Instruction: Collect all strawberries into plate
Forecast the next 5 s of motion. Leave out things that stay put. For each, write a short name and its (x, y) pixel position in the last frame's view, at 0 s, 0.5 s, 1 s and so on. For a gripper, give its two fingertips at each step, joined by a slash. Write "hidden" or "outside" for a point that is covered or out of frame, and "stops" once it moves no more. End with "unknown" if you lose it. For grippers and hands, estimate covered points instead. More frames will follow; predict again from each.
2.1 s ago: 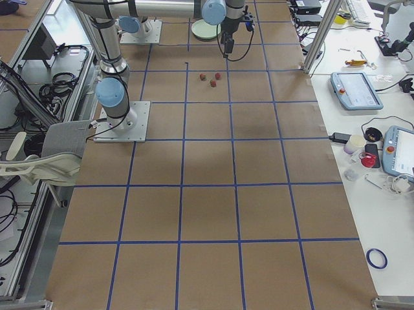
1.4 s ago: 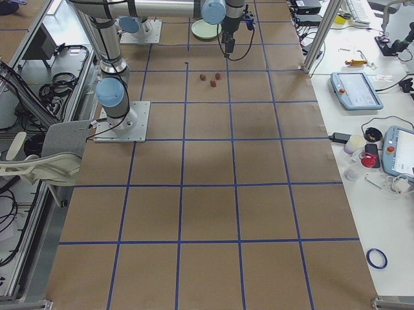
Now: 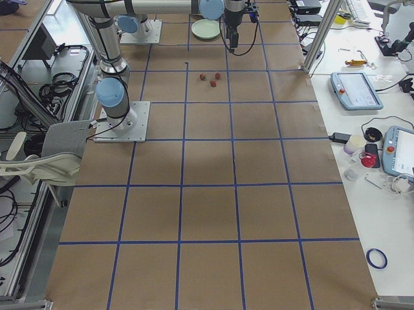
robot's left gripper: outside/(211, 7) outside/(211, 7) outside/(211, 8) (211, 0)/(212, 10) (215, 7)/(215, 16) (219, 10)/(220, 19) (222, 2)/(224, 11) (221, 2)/(222, 10) (220, 3)/(222, 12) stops
robot's right gripper: (229, 39)/(231, 52) (225, 42)/(228, 55) (224, 44)/(226, 57) (221, 46)/(223, 59) (218, 51)/(220, 64) (214, 60)/(216, 73) (207, 71)/(209, 83) (211, 73)/(211, 85) (213, 76)/(213, 88) (212, 77)/(212, 89) (211, 79)/(211, 88)

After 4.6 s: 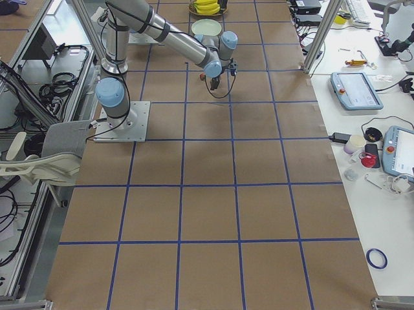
red strawberry: (213, 83) (214, 83) (215, 82) (216, 76) (217, 68) (217, 60) (210, 58) (204, 59) stops
robot's right gripper: (212, 77)/(211, 89) (211, 79)/(211, 88) (212, 81)/(212, 85) (221, 70)/(220, 74) (220, 51)/(220, 55) (218, 53)/(218, 58) (215, 55)/(216, 61) (214, 53)/(214, 61) (215, 46)/(215, 57) (218, 50)/(219, 61) (219, 58)/(222, 68)

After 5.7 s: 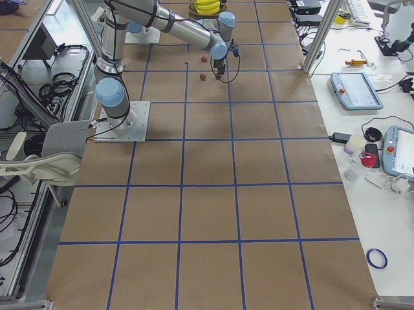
red strawberry: (218, 76) (218, 76) (218, 76) (219, 74) (221, 69) (222, 65) (221, 64) (219, 64) stops
robot's right gripper: (215, 67)/(218, 77) (216, 70)/(219, 79) (216, 72)/(219, 80) (218, 73)/(220, 80) (220, 74)/(221, 77) (224, 64)/(225, 68) (219, 60)/(220, 64) (217, 60)/(218, 65) (216, 52)/(219, 64) (208, 53)/(212, 64) (197, 63)/(200, 73)

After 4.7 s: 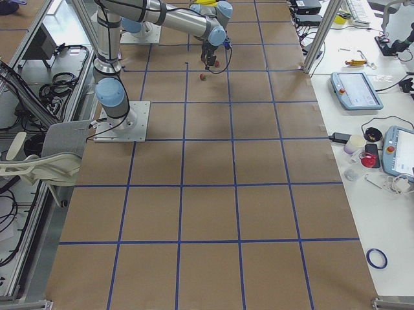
red strawberry: (202, 77) (202, 77) (202, 77) (202, 77) (202, 77) (202, 77) (204, 75) (209, 70) (218, 59) (223, 52) (222, 53)
robot's right gripper: (204, 57)/(207, 68) (196, 65)/(198, 75) (198, 69)/(199, 79) (201, 70)/(201, 80) (200, 72)/(199, 81) (199, 74)/(199, 81) (201, 75)/(201, 78) (209, 67)/(209, 70) (218, 56)/(218, 59) (223, 50)/(223, 53) (220, 51)/(221, 54)

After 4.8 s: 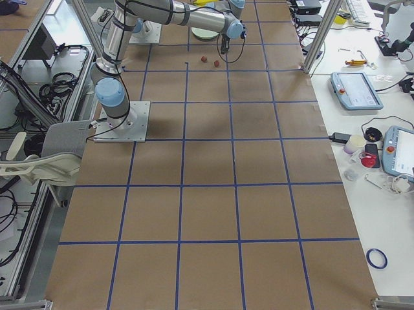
robot's left gripper: outside/(221, 9) outside/(220, 9) (219, 0)/(220, 9) (218, 0)/(220, 9) (218, 1)/(220, 9) (221, 3)/(223, 12) (222, 10)/(224, 19) (224, 22)/(226, 31) (224, 34)/(224, 43) (222, 44)/(221, 51) (221, 49)/(219, 57)
robot's right gripper: (222, 50)/(222, 53) (218, 52)/(219, 55) (216, 52)/(216, 57) (215, 49)/(216, 57) (216, 38)/(217, 49) (216, 35)/(217, 46) (219, 40)/(220, 53) (222, 45)/(223, 57) stops

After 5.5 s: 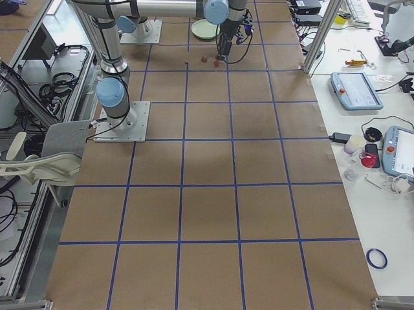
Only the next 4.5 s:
robot's left gripper: (220, 51)/(218, 58) (219, 53)/(217, 57) (218, 53)/(217, 56) (219, 38)/(218, 40) (215, 20)/(213, 23) (212, 17)/(210, 20) (214, 14)/(209, 20) (215, 19)/(210, 27) (211, 31)/(208, 39) (208, 43)/(205, 49)

